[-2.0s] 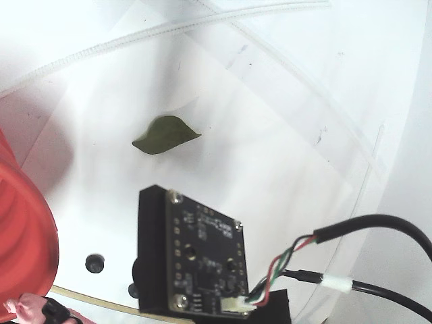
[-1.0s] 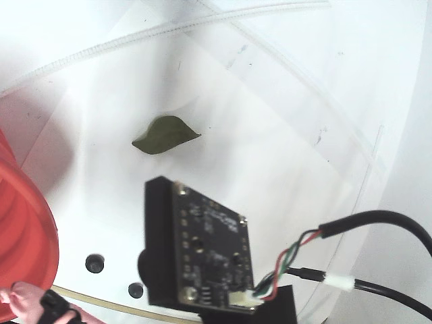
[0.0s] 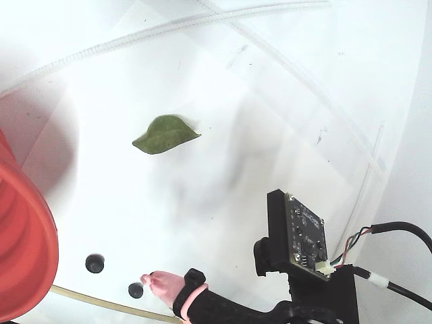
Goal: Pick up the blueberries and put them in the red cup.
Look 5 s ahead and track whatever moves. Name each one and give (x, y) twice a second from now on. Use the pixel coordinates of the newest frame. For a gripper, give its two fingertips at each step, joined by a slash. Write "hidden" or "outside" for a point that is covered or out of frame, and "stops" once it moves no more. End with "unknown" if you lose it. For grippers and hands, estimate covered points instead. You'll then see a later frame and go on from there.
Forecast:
pink-tipped black gripper: (146, 279)/(165, 287) (156, 287)/(173, 292) (156, 289)/(173, 294) (141, 284)/(159, 289) (125, 279)/(146, 285) (111, 275)/(133, 281) (99, 273)/(122, 279) (87, 271)/(111, 276) (78, 268)/(103, 273) (75, 264)/(100, 270) (73, 261)/(98, 268)

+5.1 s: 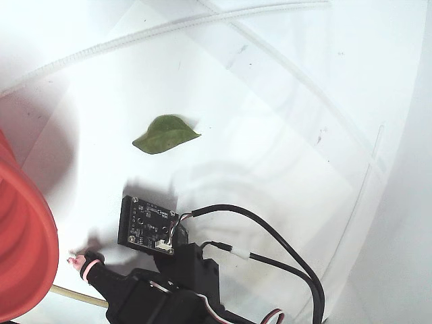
pink-tipped black gripper: (72, 261)/(97, 268) (72, 260)/(93, 266) (82, 258)/(101, 264) (91, 257)/(108, 263) (105, 246)/(121, 253) (120, 250)/(135, 257) (124, 265)/(139, 271) (116, 284)/(132, 288) (103, 298)/(121, 301) (77, 302)/(98, 305) (45, 301)/(70, 303)

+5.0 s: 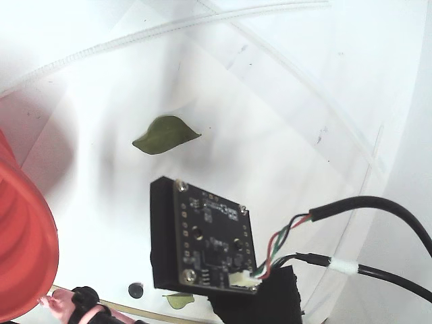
pink-tipped black gripper: (45, 301)/(70, 303) (0, 282)/(28, 285) (0, 275)/(18, 283) (10, 277)/(44, 284) (91, 284)/(116, 290) (130, 305)/(152, 309) (145, 320)/(168, 322) outside outside outside outside

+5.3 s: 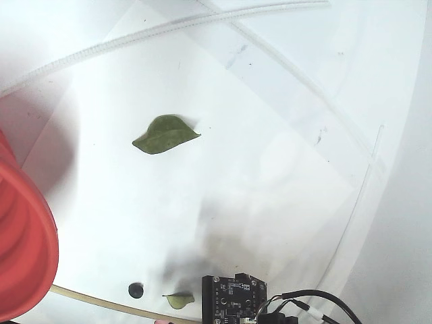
pink-tipped black gripper: (151, 323)/(177, 323) (140, 323)/(165, 323) (128, 319)/(155, 320) (124, 312)/(153, 313) (120, 305)/(149, 306) (117, 298)/(146, 300) (116, 292)/(144, 295) (118, 289)/(144, 294) (119, 287)/(144, 292) (122, 287)/(145, 291) (126, 291)/(148, 293)

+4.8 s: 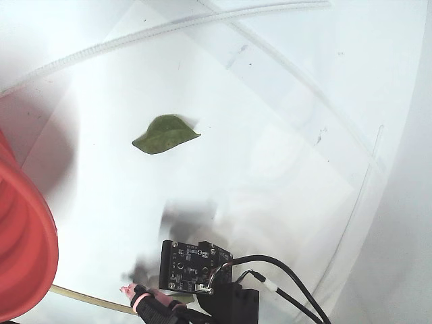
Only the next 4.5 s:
pink-tipped black gripper: (124, 290)/(147, 292) (128, 294)/(151, 295) (121, 296)/(140, 298) (117, 286)/(135, 291) (106, 293)/(124, 297) (94, 300)/(113, 304) (57, 285)/(81, 290) (6, 263)/(34, 271) (1, 253)/(27, 263) (9, 255)/(45, 267)

